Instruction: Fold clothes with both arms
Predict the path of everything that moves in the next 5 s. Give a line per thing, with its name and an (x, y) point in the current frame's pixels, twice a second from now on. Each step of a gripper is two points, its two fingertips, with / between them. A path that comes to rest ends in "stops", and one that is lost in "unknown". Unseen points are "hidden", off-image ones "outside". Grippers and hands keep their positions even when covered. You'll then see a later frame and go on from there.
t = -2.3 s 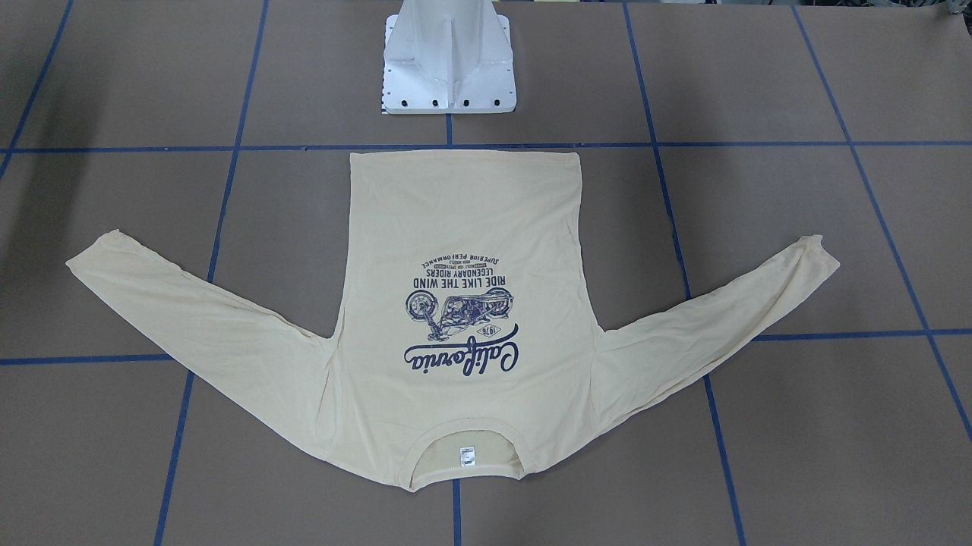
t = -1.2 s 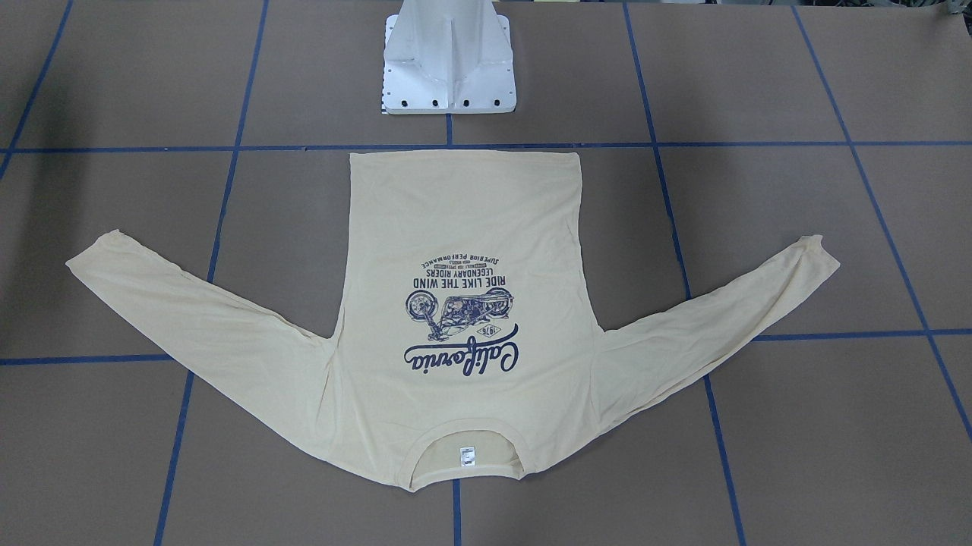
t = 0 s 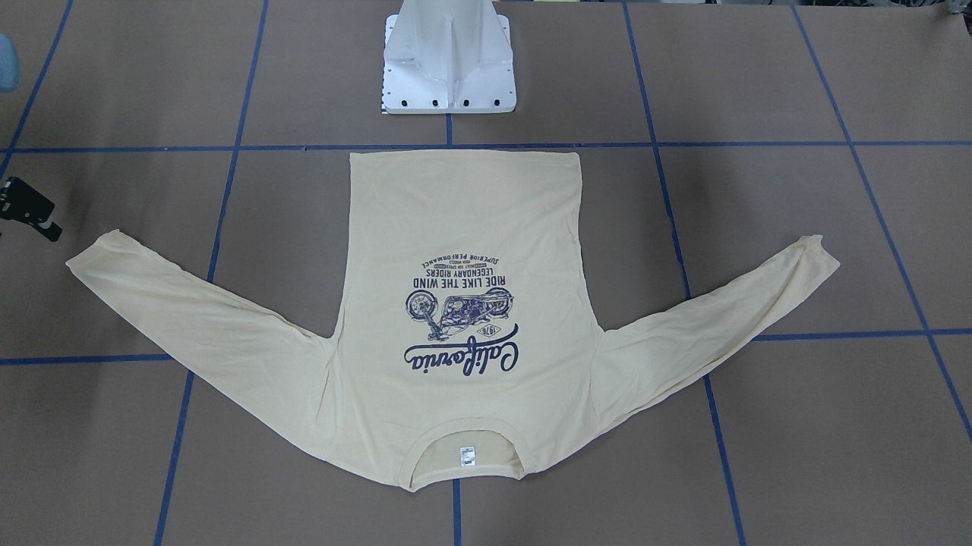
cream long-sleeve printed shirt: (459, 323) (459, 323) (459, 323) (459, 323) (459, 323) (459, 323) (460, 323) (463, 324) (468, 325) (472, 326) (483, 326)
robot's right gripper: (70, 245)/(15, 248) (97, 271)/(51, 273) (92, 275)/(54, 276) (89, 272)/(52, 272) (88, 269)/(56, 269) (92, 267)/(66, 268) (84, 265)/(84, 265) (86, 252)/(86, 252) (125, 272)/(125, 272) (250, 292)/(250, 292) (391, 322)/(391, 322)

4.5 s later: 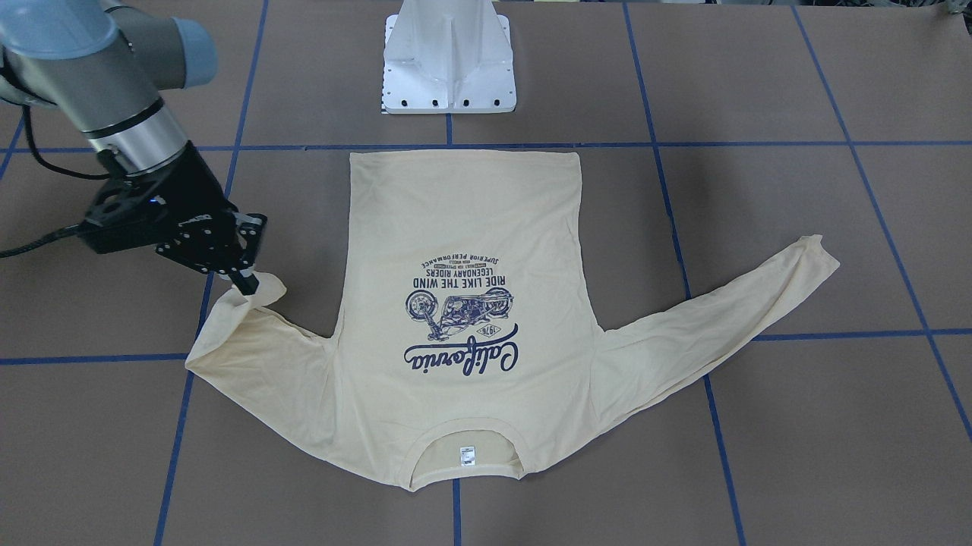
cream long-sleeve printed shirt: (472, 326) (483, 326) (490, 325) stops
robot's left gripper: outside outside outside outside outside outside outside outside/(934, 235) (949, 256)/(888, 238) (908, 248)/(852, 231) (871, 251)/(819, 232)
robot's right gripper: (248, 291)/(247, 291) (388, 321)/(388, 321) (533, 331)/(532, 331) (597, 323)/(596, 323) (611, 319)/(610, 319) (644, 314)/(602, 315) (633, 314)/(564, 313) (497, 306)/(430, 305) (312, 296)/(241, 304) (161, 280)/(85, 294) (96, 270)/(18, 287)

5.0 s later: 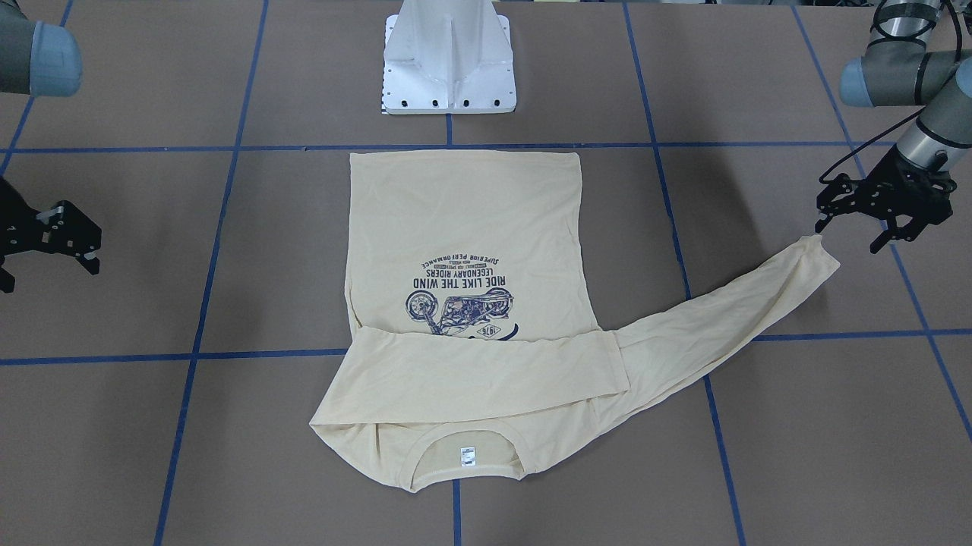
robot's left gripper: (871, 251)/(819, 232) (853, 254)/(805, 235) (836, 253)/(800, 238) (824, 251)/(807, 243) (824, 250)/(806, 242) (821, 248)/(803, 240) (814, 245)/(809, 243) (804, 243)/(803, 243) (787, 261)/(786, 261) (734, 291)/(733, 290) (647, 299)/(646, 298)
robot's right gripper: (96, 270)/(17, 287) (94, 270)/(16, 287) (94, 270)/(16, 287) (95, 270)/(17, 287) (95, 270)/(17, 287) (95, 270)/(17, 287) (96, 270)/(17, 287) (96, 270)/(17, 287) (43, 262)/outside outside outside

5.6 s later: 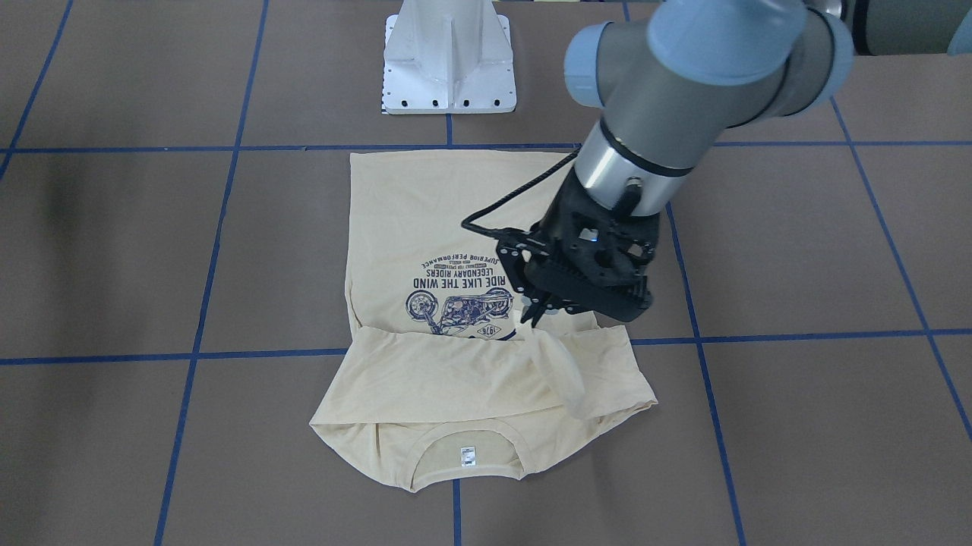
robot's left gripper: (530, 320)/(530, 320) (400, 322)/(399, 322) (348, 330)/(346, 330) (344, 327)/(301, 332) (364, 315)/(296, 314) (451, 287)/(390, 275) (567, 235)/(512, 215) (645, 198)/(593, 178) (654, 184)/(606, 170) (620, 174)/(576, 168) (597, 170)/(561, 166)
robot's right gripper: outside outside outside outside outside outside (126, 206)/(61, 213) (249, 169)/(192, 169) (296, 151)/(243, 150) stops

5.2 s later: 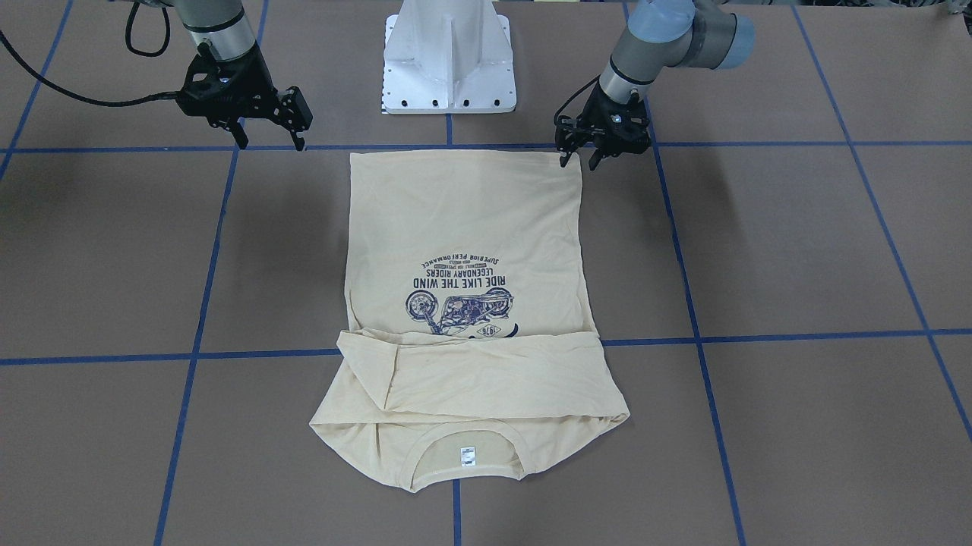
robot's left gripper: (591, 170)/(561, 166) (585, 171)/(560, 168) (580, 170)/(561, 168) (580, 169)/(562, 167) (576, 166)/(563, 164) (568, 163)/(568, 162) stops
robot's right gripper: (300, 149)/(248, 148) (301, 149)/(249, 148) (301, 149)/(249, 147) (302, 148)/(250, 147) (302, 148)/(250, 147) (306, 148)/(255, 146) (351, 157)/(302, 155) (364, 159)/(325, 157) (359, 159)/(336, 158) (363, 162)/(340, 160) (368, 164)/(346, 162)

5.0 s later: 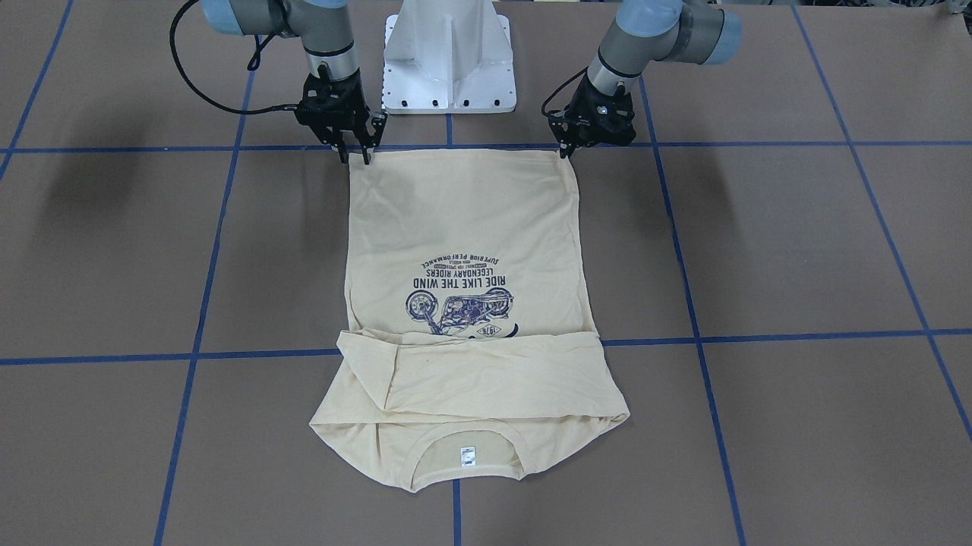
cream long-sleeve printed shirt: (468, 318) (468, 318) (468, 315) (465, 275) (462, 235) (460, 222) (463, 250) (466, 287) (466, 292) stops
robot's left gripper: (564, 159)/(563, 159) (563, 158)/(562, 158) (561, 155)/(561, 155) (557, 132)/(556, 132) (553, 59)/(552, 59) (557, 50)/(556, 50) (549, 116)/(548, 116) (569, 160)/(568, 160) (581, 224)/(580, 224) (594, 291)/(594, 291) (594, 319)/(593, 318)
robot's right gripper: (368, 164)/(346, 162) (363, 164)/(351, 163) (359, 162)/(358, 162) (355, 145)/(355, 145) (332, 73)/(332, 73) (322, 76)/(322, 76) (339, 146)/(338, 146) (336, 187)/(335, 187) (329, 252)/(329, 252) (334, 323)/(334, 323) (330, 343)/(330, 342)

